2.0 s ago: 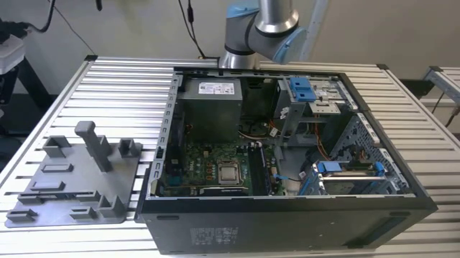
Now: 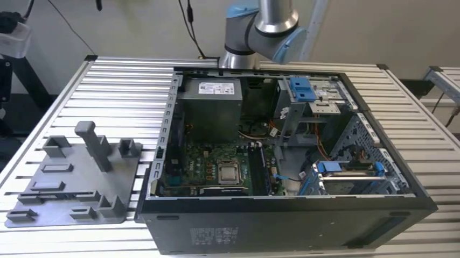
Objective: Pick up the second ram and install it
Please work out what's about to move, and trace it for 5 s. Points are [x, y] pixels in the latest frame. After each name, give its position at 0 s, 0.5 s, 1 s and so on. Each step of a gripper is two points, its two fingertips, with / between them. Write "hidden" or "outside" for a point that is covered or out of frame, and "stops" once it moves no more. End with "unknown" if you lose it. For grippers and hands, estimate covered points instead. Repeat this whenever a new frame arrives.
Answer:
gripper: [3, 137]/[2, 137] [3, 138]/[3, 138] [5, 138]/[4, 138] [5, 138]/[5, 138] [6, 139]/[5, 139] [6, 139]/[5, 139] [6, 139]/[5, 139] [6, 139]/[5, 140] [10, 134]/[2, 144] [13, 129]/outside [14, 128]/outside

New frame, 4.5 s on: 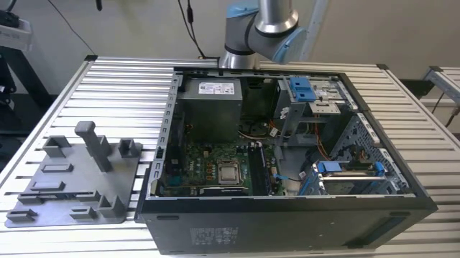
gripper: [13, 129]/outside [14, 128]/outside [18, 132]/[0, 155] [21, 136]/[4, 158] [22, 137]/[6, 160] [23, 137]/[6, 160] [24, 139]/[7, 161] [25, 141]/[10, 163] stops

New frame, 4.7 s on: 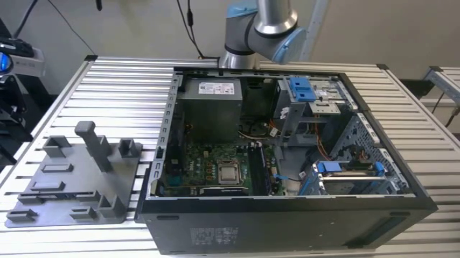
gripper: [25, 143]/[11, 165] [26, 145]/[12, 167] [27, 146]/[13, 168] [29, 149]/[16, 171] [31, 151]/[18, 173] [34, 154]/[21, 176] [36, 156]/[23, 178] [37, 158]/[25, 179] stops

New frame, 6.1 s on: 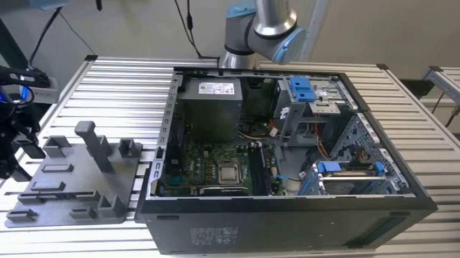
gripper: [39, 160]/[27, 182] [39, 161]/[28, 183] [41, 162]/[29, 184] [42, 164]/[31, 186] [44, 166]/[33, 187] [45, 168]/[35, 189] [46, 169]/[36, 190] [47, 171]/[37, 192] [48, 172]/[38, 193] [50, 174]/[40, 195] [51, 176]/[42, 197]

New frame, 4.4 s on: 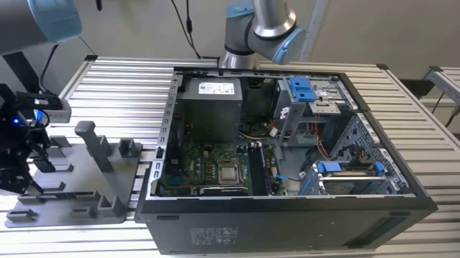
gripper: [49, 174]/[40, 195] [51, 176]/[41, 197] [52, 178]/[43, 198] [54, 180]/[45, 200] [56, 181]/[47, 202] [56, 183]/[48, 204] [56, 185]/[48, 205] [57, 186]/[49, 206] stops

